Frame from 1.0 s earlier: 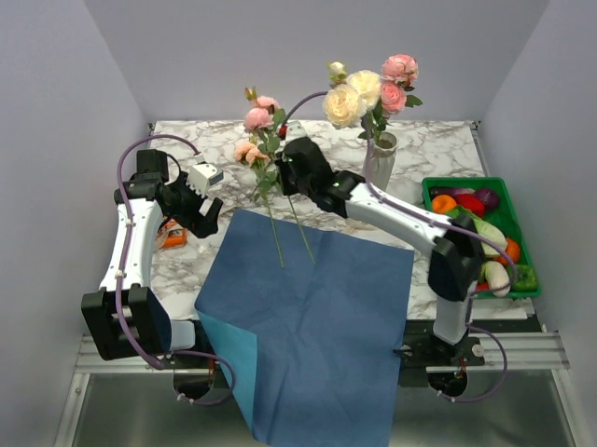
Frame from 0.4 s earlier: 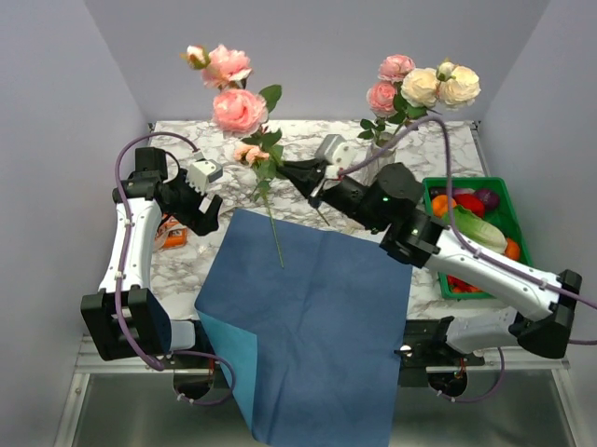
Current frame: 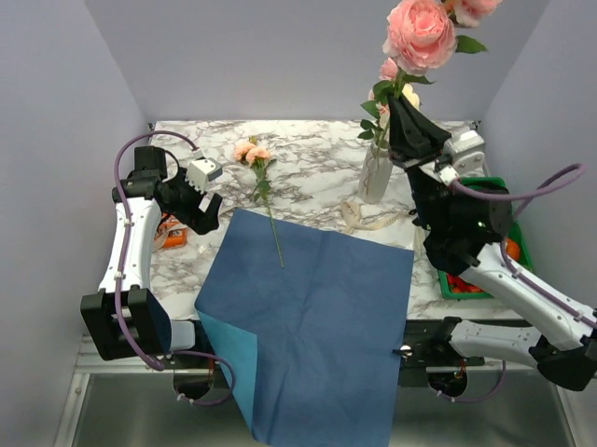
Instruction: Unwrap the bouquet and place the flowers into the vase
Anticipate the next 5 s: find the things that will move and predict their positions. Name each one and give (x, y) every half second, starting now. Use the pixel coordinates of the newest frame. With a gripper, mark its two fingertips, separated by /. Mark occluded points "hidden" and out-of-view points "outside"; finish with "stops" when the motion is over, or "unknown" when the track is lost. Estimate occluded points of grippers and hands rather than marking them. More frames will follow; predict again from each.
pink rose stem with bud: (420, 54) (429, 46) (426, 45) (407, 74) (384, 114) (378, 107) (379, 108) stops
cream rose stem: (407, 101) (432, 82) (441, 72) (449, 78) (459, 88) (456, 83) (458, 95) (449, 103) (444, 105) (439, 108) (438, 108)
robot's right gripper: (392, 90)/(392, 90) (411, 72)/(411, 72) (405, 71)/(405, 71) (403, 83)/(403, 83) (381, 104)/(420, 100) (371, 115)/(402, 113) (352, 157)/(384, 157) (294, 216)/(322, 207) (257, 211)/(276, 203) (263, 223)/(276, 216) (269, 216)/(270, 216)

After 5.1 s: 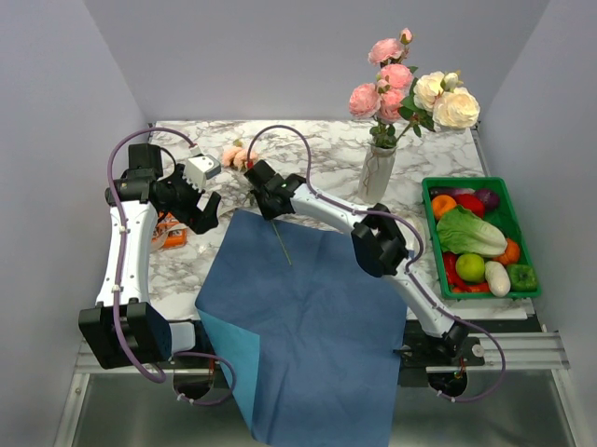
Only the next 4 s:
peach rose stem: (255, 183) (252, 159) (281, 97) (393, 58) (425, 48) (419, 52) (412, 56) (404, 69) (393, 98)
cream rose stem: (438, 108) (438, 108) (438, 108) (438, 108) (453, 98) (448, 102) (443, 107) (444, 105) (456, 93)
robot's right gripper: (270, 216)/(270, 216) (269, 186)/(269, 186) (297, 155)/(297, 155) (383, 90)/(383, 90) (412, 75)/(412, 75) (399, 85)/(399, 85) (395, 103)/(395, 103) (397, 116)/(404, 116) (372, 119)/(399, 116)

